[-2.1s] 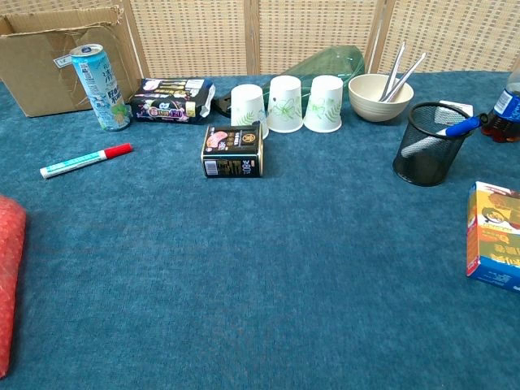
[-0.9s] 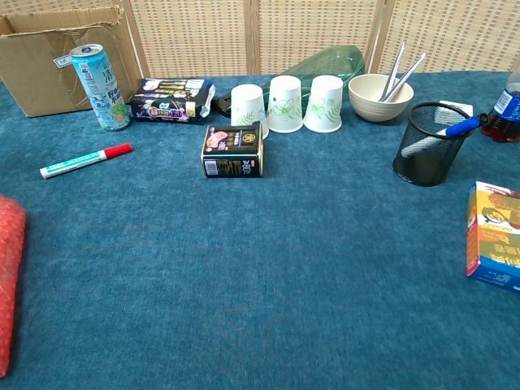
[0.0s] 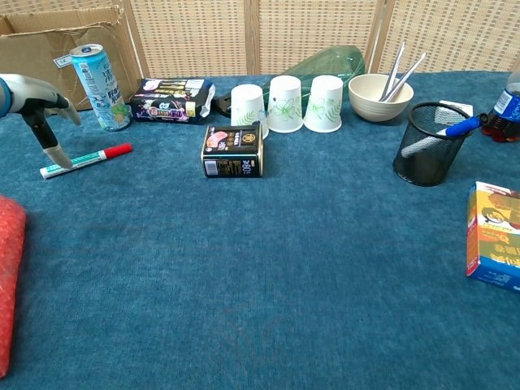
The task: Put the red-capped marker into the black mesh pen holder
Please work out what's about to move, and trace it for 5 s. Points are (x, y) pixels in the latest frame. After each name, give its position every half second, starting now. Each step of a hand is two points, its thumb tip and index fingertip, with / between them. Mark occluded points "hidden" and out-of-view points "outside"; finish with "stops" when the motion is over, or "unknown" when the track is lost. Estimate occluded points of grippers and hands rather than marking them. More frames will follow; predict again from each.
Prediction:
red-capped marker: (86, 161) (86, 161) (86, 161) (86, 161) (86, 163) (86, 163) (84, 166) (85, 161) (78, 146) (66, 119) (63, 105)
left robot hand: (70, 167)/(80, 124) (97, 177)/(102, 140) (100, 177)/(106, 149) (101, 167)/(103, 149) (99, 167)/(102, 154) (103, 167)/(106, 153) (100, 170)/(102, 156) (101, 163)/(102, 149) (90, 145)/(90, 132) (77, 116)/(77, 101) (74, 102)/(70, 86)

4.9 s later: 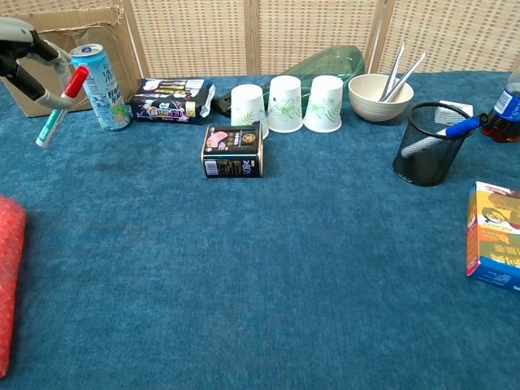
red-capped marker: (63, 106) (67, 100) (73, 94) (71, 92) (60, 86) (57, 86) (66, 87) (74, 83) (79, 81) (80, 82) (84, 83)
black mesh pen holder: (431, 145) (431, 145) (431, 145) (431, 145) (431, 145) (427, 138) (382, 127) (312, 159) (267, 194) (258, 216) (258, 223)
blue-capped marker: (440, 136) (440, 136) (440, 136) (440, 136) (440, 136) (440, 130) (402, 118) (332, 150) (282, 187) (267, 211) (269, 216)
black-capped marker: (446, 134) (446, 134) (446, 134) (446, 134) (446, 134) (445, 127) (407, 114) (337, 145) (288, 182) (273, 206) (273, 209)
left robot hand: (73, 103)/(69, 88) (77, 97)/(72, 80) (83, 92)/(80, 75) (80, 89)/(76, 71) (70, 83)/(65, 66) (68, 84)/(63, 66) (75, 84)/(71, 66) (82, 80)/(77, 61) (86, 78)/(82, 59) (87, 79)/(83, 60) (92, 79)/(88, 60)
right robot hand: outside outside outside (471, 141)/(473, 89) (435, 149)/(440, 101) (429, 142)/(431, 107) (388, 135)/(382, 92) (318, 173)/(304, 118) (268, 211)/(257, 154) (259, 233)/(253, 157) (281, 215)/(269, 123)

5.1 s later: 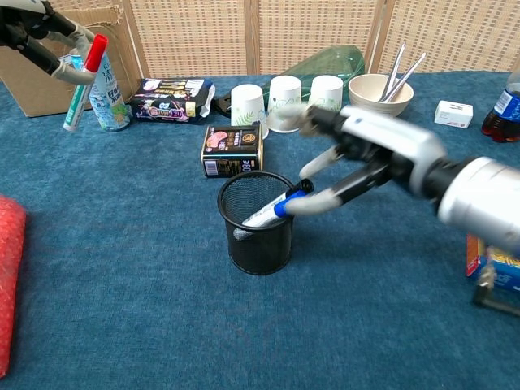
red-capped marker: (86, 83) (101, 73) (141, 47) (219, 60) (271, 81) (301, 115) (289, 152) (280, 194) stops
left robot hand: (93, 79)/(89, 59) (109, 69)/(105, 50) (148, 42)/(141, 19) (225, 55)/(216, 32) (279, 76)/(271, 55) (310, 110)/(302, 89) (296, 135)/(296, 114) (275, 143)/(287, 110) (192, 121)/(213, 72) (93, 112)/(123, 59) outside
right robot hand: (287, 206)/(273, 114) (415, 125)/(413, 27) outside outside outside outside outside outside outside outside outside

